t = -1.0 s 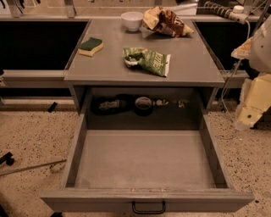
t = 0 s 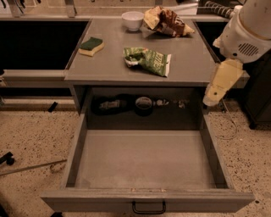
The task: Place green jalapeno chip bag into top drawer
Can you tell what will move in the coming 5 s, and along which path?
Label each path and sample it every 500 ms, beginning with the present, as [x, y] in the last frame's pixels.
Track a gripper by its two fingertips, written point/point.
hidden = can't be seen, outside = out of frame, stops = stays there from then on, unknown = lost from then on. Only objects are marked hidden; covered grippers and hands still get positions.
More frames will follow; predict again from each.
robot gripper with yellow fingers: [209, 103]/[209, 90] [202, 92]/[202, 81] [194, 82]/[195, 72] [180, 76]/[182, 66] [153, 81]/[156, 66] [146, 78]/[150, 64] [142, 77]/[147, 62] [140, 76]/[145, 60] [139, 75]/[144, 60] [143, 69]/[146, 62] [149, 65]/[151, 61]

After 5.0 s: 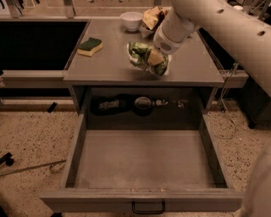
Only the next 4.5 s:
green jalapeno chip bag: [149, 58] [149, 73] [147, 88] [147, 100] [147, 112] [138, 127] [135, 138] [135, 138] [135, 138] [133, 144]
robot gripper with yellow fingers: [149, 65]/[151, 61] [151, 79]/[152, 74] [149, 91]/[151, 86] [149, 104]/[151, 99] [149, 117]/[151, 112] [141, 132]/[143, 127] [137, 143]/[139, 138] [137, 143]/[139, 138] [137, 143]/[139, 138] [134, 147]/[138, 133]

